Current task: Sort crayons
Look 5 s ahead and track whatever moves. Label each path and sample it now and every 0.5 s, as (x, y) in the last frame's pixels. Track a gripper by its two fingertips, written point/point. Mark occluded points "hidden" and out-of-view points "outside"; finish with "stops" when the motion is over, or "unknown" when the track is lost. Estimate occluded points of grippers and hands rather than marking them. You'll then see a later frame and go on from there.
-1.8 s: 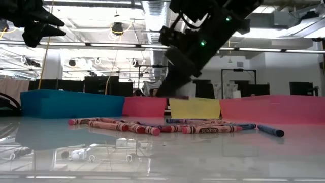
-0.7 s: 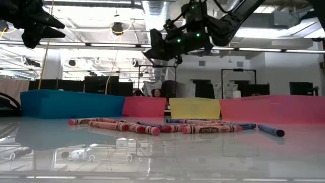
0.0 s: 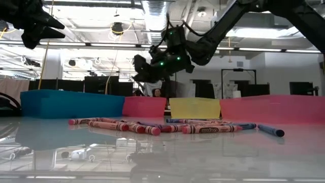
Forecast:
blue crayon: (186, 121) (186, 121) (186, 121) (186, 121) (185, 121) (183, 120) (168, 114) (135, 86) (111, 43) (111, 35) (99, 41)
robot's right gripper: (136, 78)/(136, 78) (138, 82)/(142, 83) (148, 51)/(151, 53) (185, 54)/(185, 57) (184, 109)/(182, 109) (183, 129)/(182, 128) (178, 125)/(178, 124) (132, 86)/(133, 86) (111, 40)/(111, 40) (111, 36)/(111, 36) (114, 27)/(114, 27)

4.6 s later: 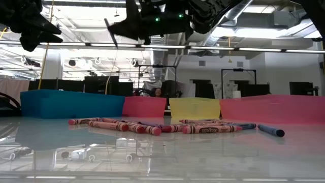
blue crayon: (111, 33) (96, 43) (81, 52) (72, 58) hidden hidden hidden hidden hidden hidden hidden
robot's right gripper: (112, 33)/(112, 33) (108, 32)/(108, 32) (81, 46)/(81, 47) (77, 59)/(77, 59) (83, 71)/(84, 72) (92, 66)/(96, 68) (151, 22)/(151, 24) outside outside outside outside/(206, 0)

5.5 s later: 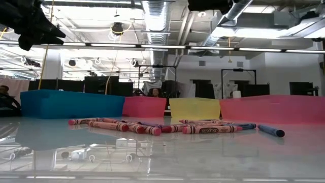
blue crayon: (205, 121) (205, 121) (205, 121) (205, 121) (205, 121) (205, 121) (206, 121) (192, 112) (146, 70) (130, 37) (105, 41)
blue crayon: (271, 131) (271, 131) (271, 131) (271, 131) (271, 131) (271, 131) (275, 131) (298, 132) (317, 132) hidden hidden
blue crayon: (235, 127) (235, 127) (235, 127) (235, 127) (235, 127) (235, 127) (239, 127) (247, 128) stops
robot's left gripper: (64, 42)/(66, 37) (65, 39)/(65, 33) (65, 39)/(65, 33) (63, 31)/(63, 24) (63, 32)/(62, 26) stops
robot's right gripper: (189, 2)/(189, 7) (194, 41)/(195, 44) (205, 94)/(204, 93) (206, 104)/(204, 104) (206, 112)/(203, 112) (207, 118)/(204, 117) (208, 133)/(206, 131) (192, 120)/(192, 120) (134, 61)/(134, 61) (128, 28)/(128, 28) (109, 35)/(110, 35)

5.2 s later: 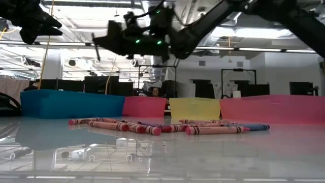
blue crayon: (95, 47) (86, 77) hidden hidden hidden hidden hidden hidden hidden hidden hidden
robot's right gripper: (100, 41)/(100, 41) (88, 72)/(88, 72) (90, 66)/(94, 68) (134, 27)/(136, 31) (191, 8)/(190, 15) (271, 47)/(268, 49) (320, 54)/outside outside outside outside outside

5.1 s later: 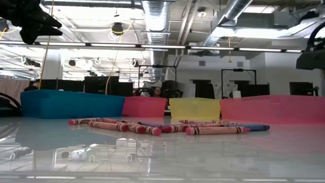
blue crayon: hidden hidden hidden (207, 74) (128, 46) (96, 74) hidden hidden hidden hidden hidden
robot's right gripper: outside outside (313, 117)/(314, 117) (184, 67)/(184, 67) (129, 40)/(129, 40) (99, 66)/(99, 66) (99, 88)/(102, 89) (118, 65)/(121, 67) (170, 12)/(171, 16) (196, 42)/(198, 45) (162, 53)/(165, 56)

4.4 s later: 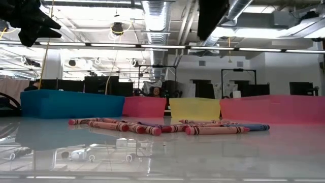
pink crayon: (200, 123) (200, 123) (200, 123) (200, 123) (192, 123) (186, 124) (185, 124) (185, 124) (188, 116) (217, 81) (248, 66)
robot's right gripper: (200, 33)/(202, 36) (164, 53)/(167, 56) (168, 58)/(172, 61) (195, 98)/(198, 98) (198, 118)/(200, 118) (186, 109)/(188, 110) (181, 101)/(181, 102) (180, 128)/(180, 127) (181, 125)/(181, 125) (211, 70)/(211, 70) (249, 73)/(249, 73)

